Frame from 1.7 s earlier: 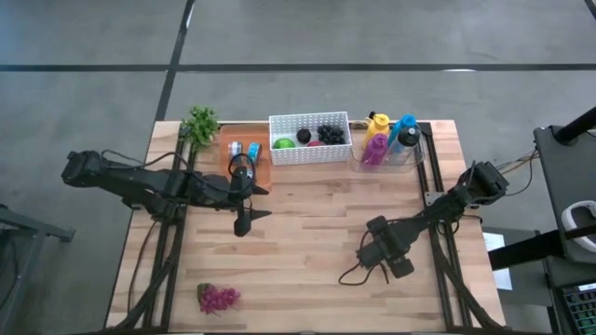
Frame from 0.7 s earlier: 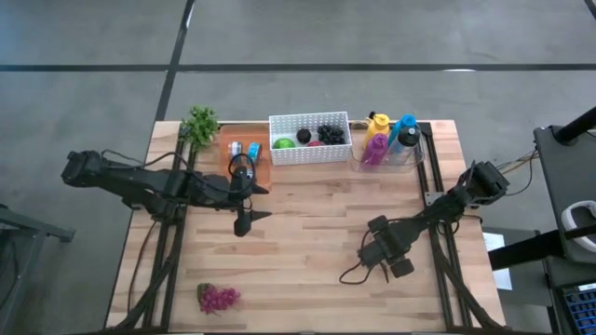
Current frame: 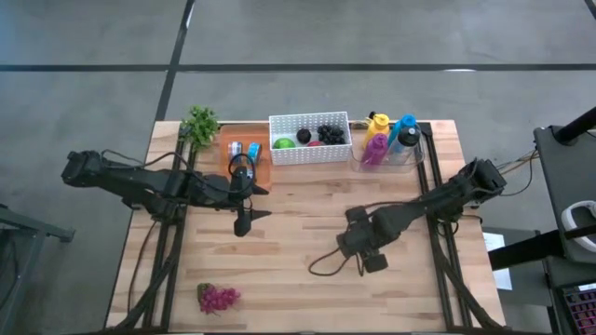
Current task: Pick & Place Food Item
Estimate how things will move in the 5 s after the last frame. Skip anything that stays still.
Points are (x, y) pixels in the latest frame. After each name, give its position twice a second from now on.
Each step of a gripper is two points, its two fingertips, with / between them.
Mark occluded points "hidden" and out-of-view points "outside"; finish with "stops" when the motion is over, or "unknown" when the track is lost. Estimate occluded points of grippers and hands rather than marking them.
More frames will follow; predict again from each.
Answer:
robot's left gripper: (269, 194)/(271, 213) (269, 193)/(271, 213) (269, 193)/(271, 214) (269, 193)/(271, 214) (269, 193)/(271, 213) (269, 193)/(271, 213) (264, 202)/(264, 223) (249, 248)/(243, 269) (242, 274)/(236, 295) (239, 281)/(234, 303) (234, 285)/(231, 299)
robot's right gripper: (361, 250)/(358, 240) (331, 199)/(330, 188) (319, 136)/(323, 127) (317, 133)/(321, 126) (317, 134)/(322, 124) (317, 132)/(324, 120) (320, 148)/(324, 134) (328, 186)/(327, 169) (333, 197)/(332, 180) stops

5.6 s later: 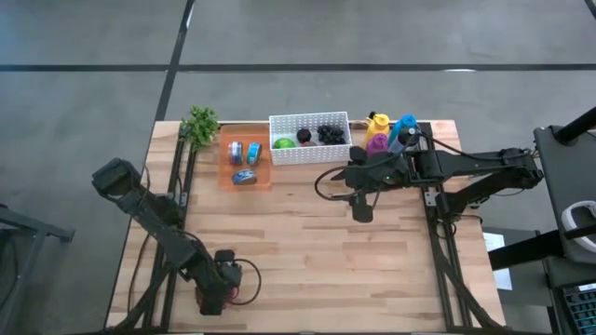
red grape bunch: (217, 298) (221, 294) (226, 291) (230, 288) (248, 262) (267, 234) (282, 199) (285, 144) (293, 129) (296, 132) (298, 133)
robot's left gripper: (231, 292)/(231, 293) (231, 292)/(231, 292) (233, 291)/(233, 291) (246, 281)/(246, 281) (262, 257)/(262, 257) (278, 233)/(278, 233) (294, 192)/(294, 192) (285, 129)/(285, 129) (293, 115)/(293, 115) (297, 125)/(298, 126) (292, 120)/(298, 125)

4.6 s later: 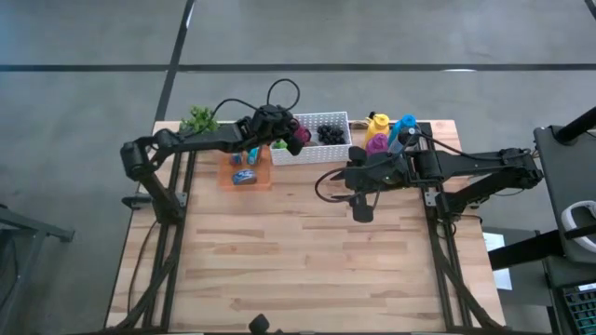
robot's left gripper: (297, 125)/(299, 126) (289, 119)/(293, 124) (269, 152)/(270, 152) (248, 173)/(248, 173) (231, 176)/(231, 176) (225, 176)/(225, 176) (224, 177)/(224, 177) (226, 178)/(226, 179) (232, 184)/(232, 184) (234, 186)/(234, 186) (235, 187)/(235, 188)
robot's right gripper: (332, 197)/(332, 181) (332, 196)/(332, 181) (339, 184)/(339, 182) (350, 196)/(350, 196) (367, 194)/(367, 194) (378, 191)/(378, 191) (384, 193)/(384, 193) (399, 190)/(399, 190) (394, 193)/(394, 193) (380, 203)/(380, 203) (377, 206)/(377, 206)

